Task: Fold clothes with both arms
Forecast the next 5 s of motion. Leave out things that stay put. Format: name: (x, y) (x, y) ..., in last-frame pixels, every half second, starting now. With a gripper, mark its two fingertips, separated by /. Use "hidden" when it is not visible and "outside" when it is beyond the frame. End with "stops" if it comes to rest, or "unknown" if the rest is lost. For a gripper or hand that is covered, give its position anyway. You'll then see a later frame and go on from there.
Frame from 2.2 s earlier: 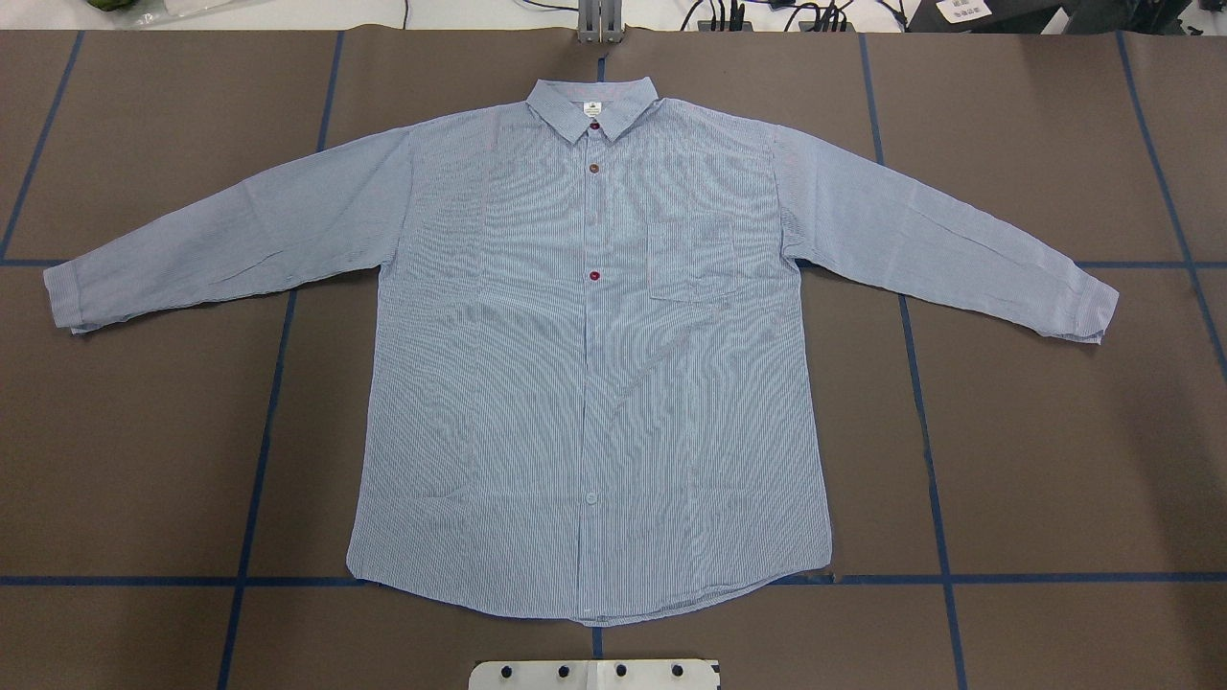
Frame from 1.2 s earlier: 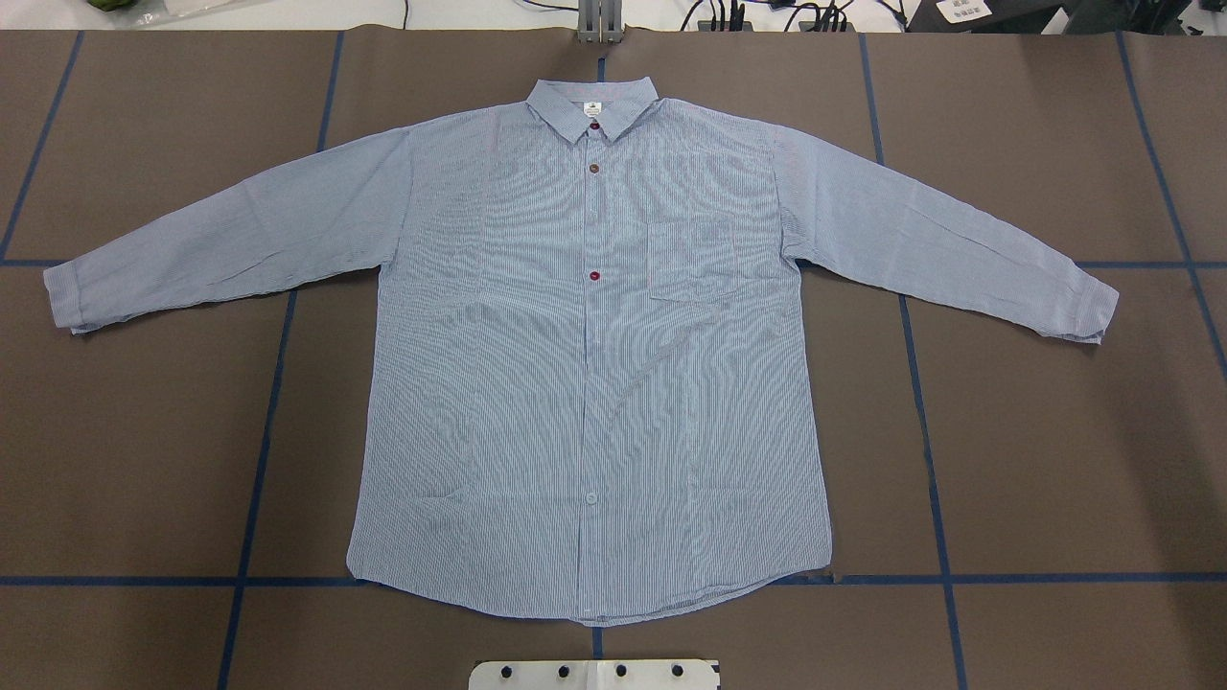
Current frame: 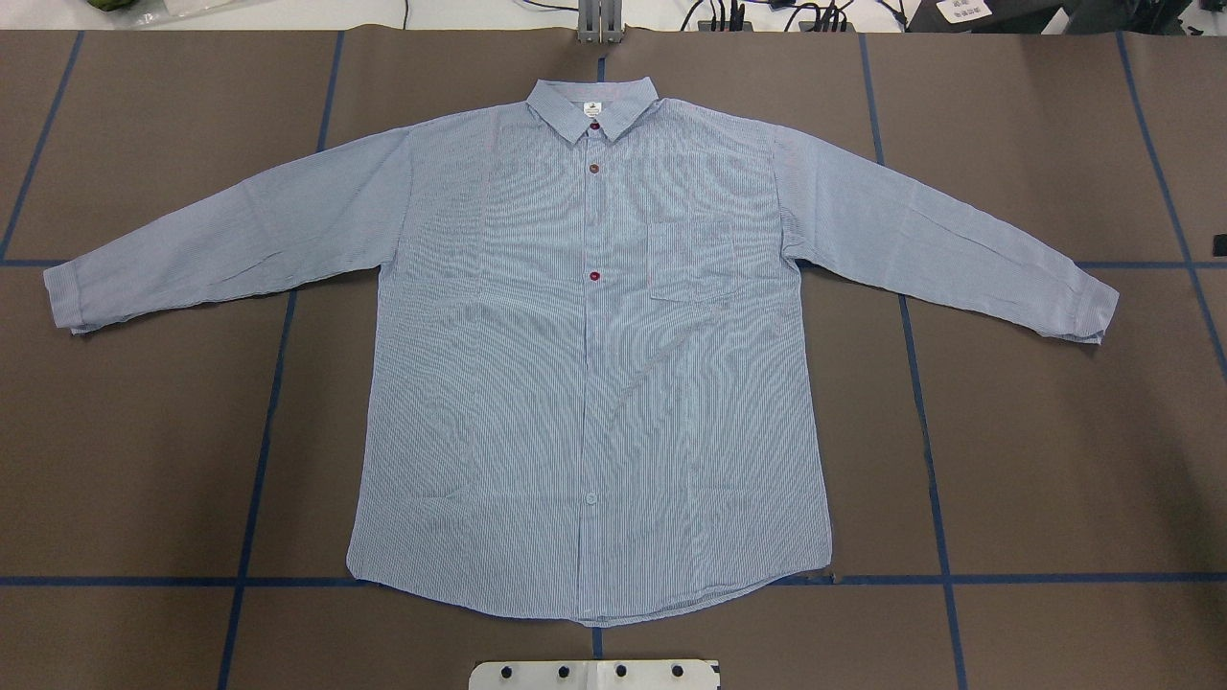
light blue striped shirt: (587, 339) (587, 339) (587, 339) (587, 339) (587, 339) (587, 339) (586, 338) (570, 335) (548, 343) stops
robot's right gripper: (1222, 246)/outside (1091, 289)/(1152, 295) (1088, 312)/(1139, 318) (1084, 322)/(1125, 326) (1079, 326)/(1112, 330) (1089, 327)/(1090, 327) (1081, 282)/(1082, 282) (949, 111)/(949, 111) (696, 83)/(697, 83) (559, 139)/(560, 139) (503, 195)/(503, 195)

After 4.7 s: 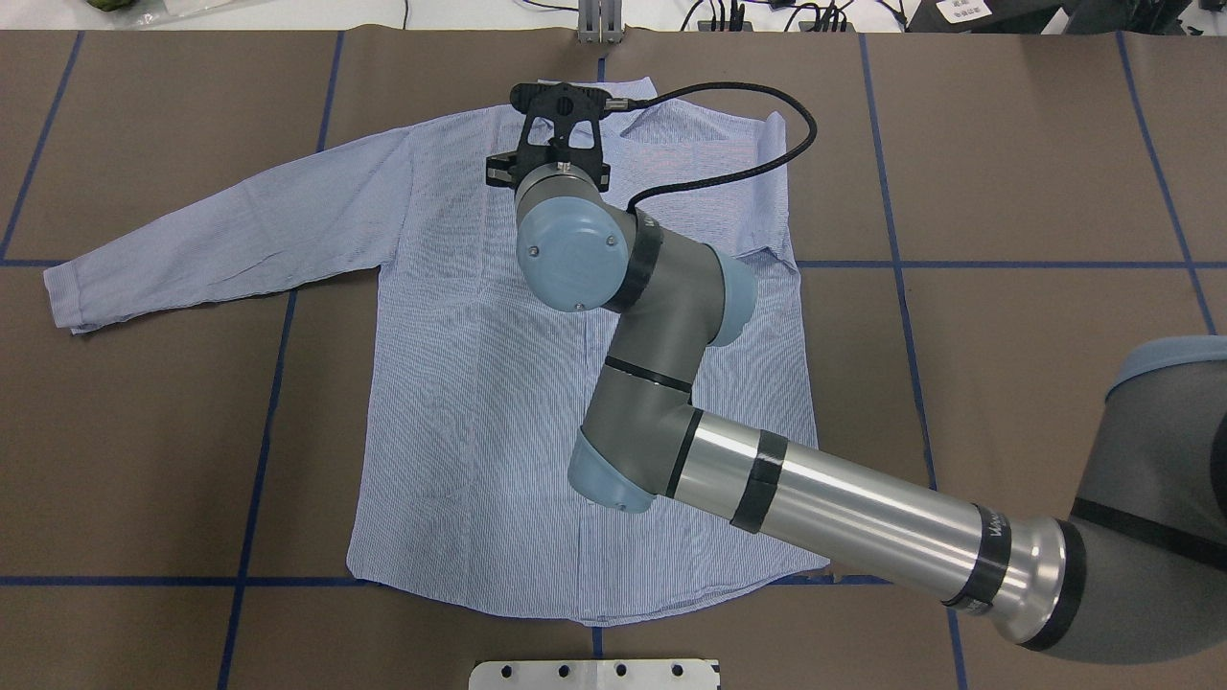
robot's left gripper: outside outside outside outside outside outside/(5, 269) (22, 287)/(78, 285) (74, 279)/(126, 287) (92, 267)/(135, 275) (59, 282)/(106, 308) (27, 296)/(75, 318)
robot's right gripper: (534, 160)/(535, 160) (495, 211)/(496, 211) (454, 224)/(483, 225) (504, 138)/(582, 148) (723, 83)/(809, 89) (960, 112)/(1049, 104) (1092, 129)/(1183, 117) (1101, 128)/(1192, 116) stops

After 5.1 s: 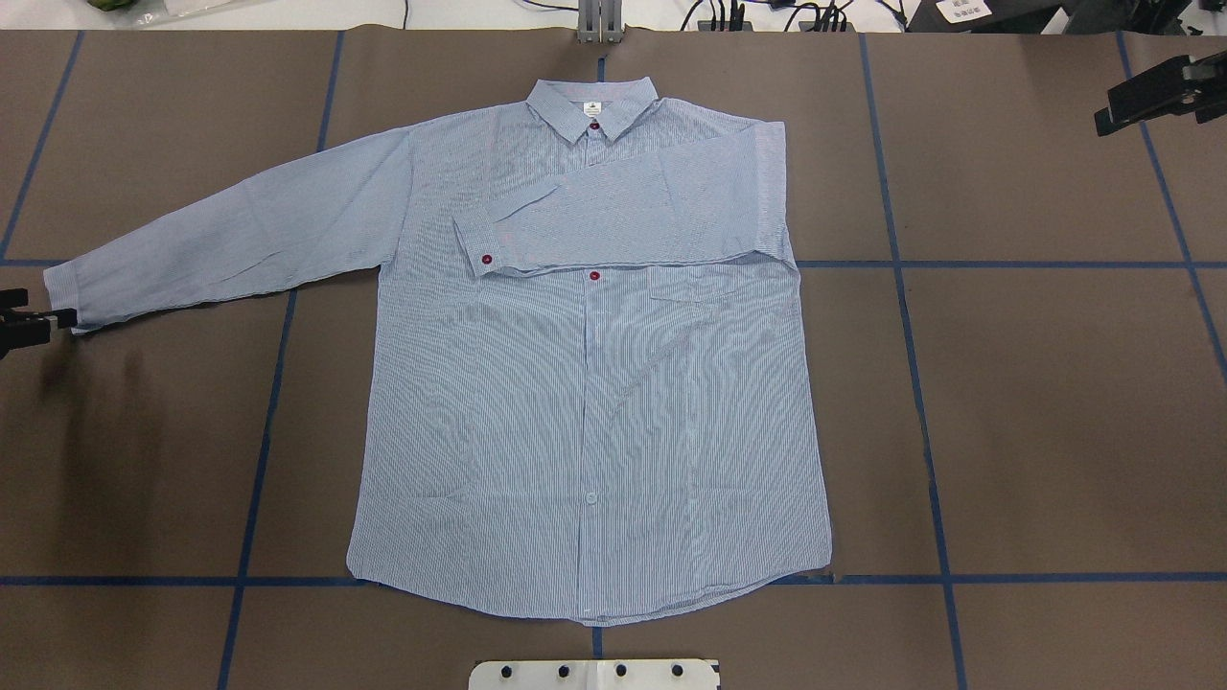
light blue striped shirt: (541, 347) (541, 347) (541, 347) (541, 347) (541, 347) (541, 347) (541, 347) (541, 347) (541, 347) (548, 349) (565, 353)
robot's left gripper: (30, 297)/(76, 315) (32, 304)/(71, 311) (37, 299)/(71, 304) (52, 286)/(85, 291) (49, 290)/(82, 294) (46, 293)/(79, 297) (54, 293)/(74, 296) (58, 297)/(64, 298) (69, 298)/(69, 298) (143, 244)/(143, 244) (304, 161)/(305, 161)

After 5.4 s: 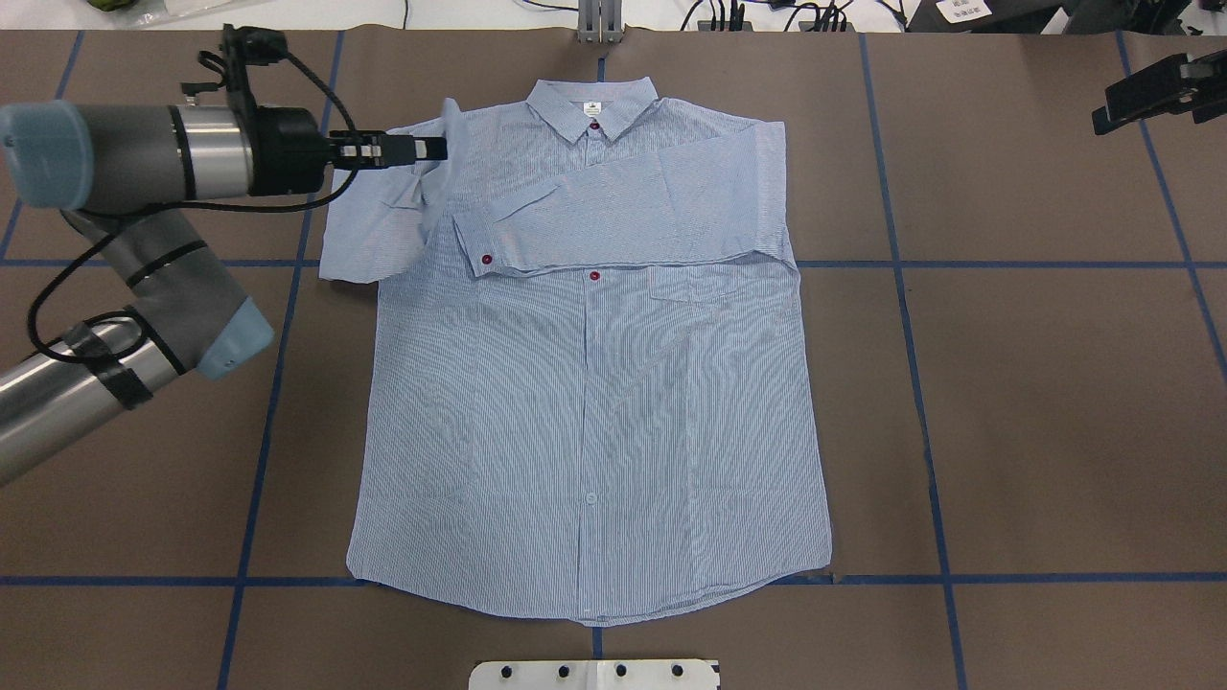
robot's left gripper: (449, 149)/(449, 149) (594, 176)/(595, 176) (639, 210)/(640, 210) (681, 257)/(687, 257) (663, 281)/(718, 286) (570, 307)/(641, 324) (438, 362)/(513, 376) (365, 467)/(440, 469) (321, 520)/(395, 521) (337, 538)/(382, 538) (342, 540)/(376, 540)
robot's right gripper: (1099, 124)/(1190, 113) (1098, 122)/(1189, 111) (1098, 122)/(1189, 111) (1098, 123)/(1190, 112) (1084, 123)/(1175, 117) (947, 202)/(1034, 208) (854, 362)/(942, 374) (843, 460)/(932, 471) (836, 483)/(925, 492) stops

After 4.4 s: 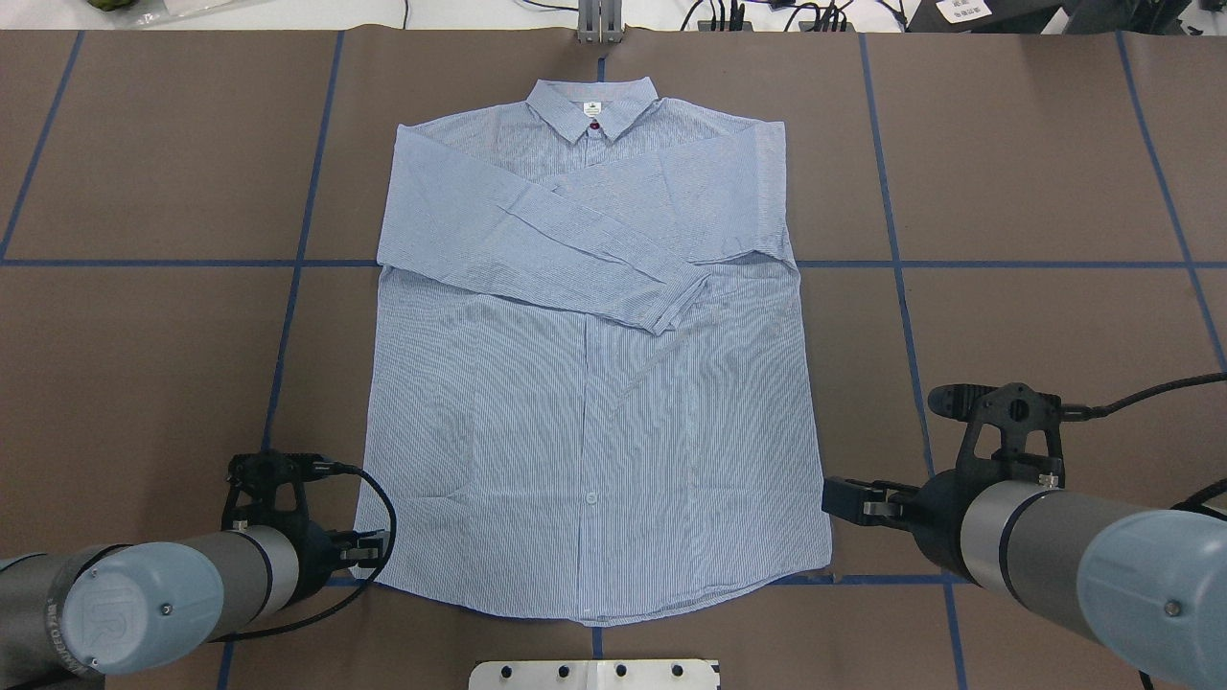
robot's left gripper: (336, 536)/(384, 537) (343, 540)/(377, 540) (342, 542)/(375, 542) (346, 549)/(375, 549) (349, 556)/(374, 556) (364, 557)/(365, 557) (377, 555)/(378, 555) (385, 552)/(385, 552) stops
robot's right gripper: (834, 488)/(923, 497) (833, 491)/(922, 499) (832, 491)/(921, 499) (832, 491)/(921, 500) (832, 492)/(921, 500) (834, 493)/(923, 502) (827, 500)/(914, 512) (839, 508)/(914, 521) (846, 535)/(892, 543) (822, 543)/(858, 549) (817, 545)/(847, 550)

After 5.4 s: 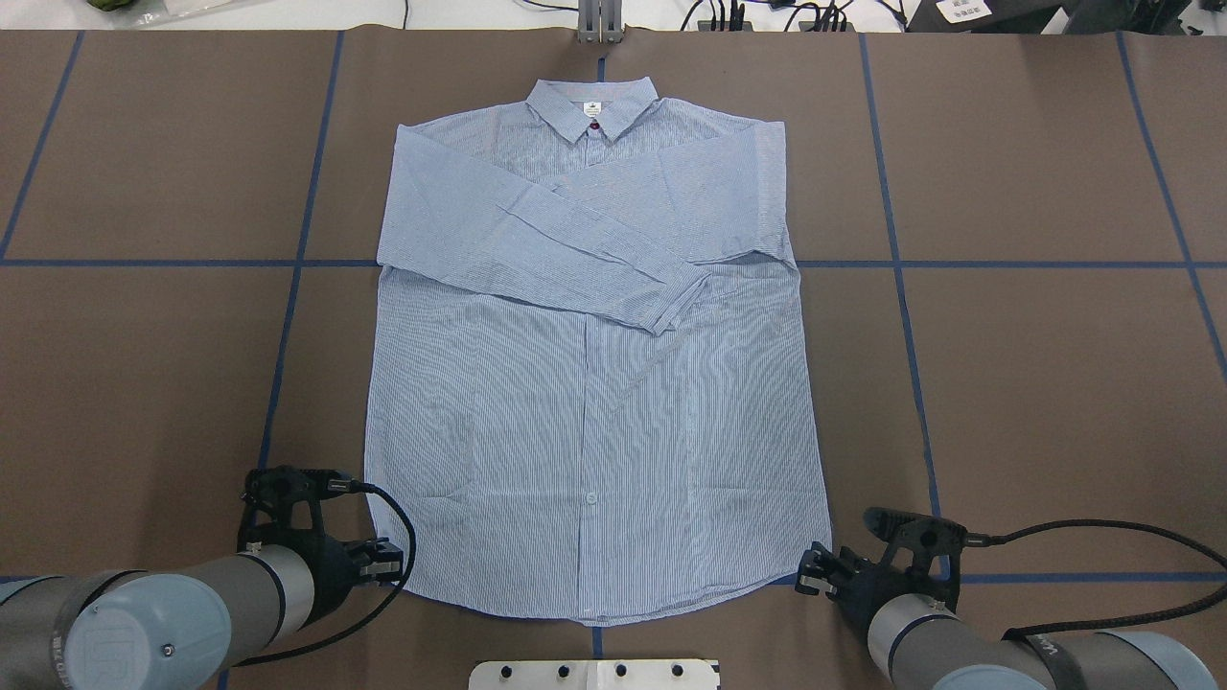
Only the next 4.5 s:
light blue striped shirt: (592, 362) (592, 362) (593, 362) (605, 377) (616, 438) (623, 455) (636, 381) (627, 339) (623, 326) (618, 321)
robot's left gripper: (384, 544)/(385, 544) (386, 544)/(386, 544) (386, 544)/(387, 544) (391, 547)/(392, 547) (342, 606)/(343, 606) (345, 564)/(346, 564) (401, 376)/(402, 376) (398, 241)/(399, 241) (412, 217)/(413, 217) (432, 207)/(432, 207)
robot's right gripper: (813, 550)/(840, 554) (804, 554)/(829, 558) (816, 549)/(817, 549) (843, 549)/(844, 549) (898, 621)/(900, 621) (921, 544)/(922, 544) (901, 398)/(902, 399) (846, 273)/(847, 273) (833, 212)/(834, 212) (825, 200)/(827, 200)

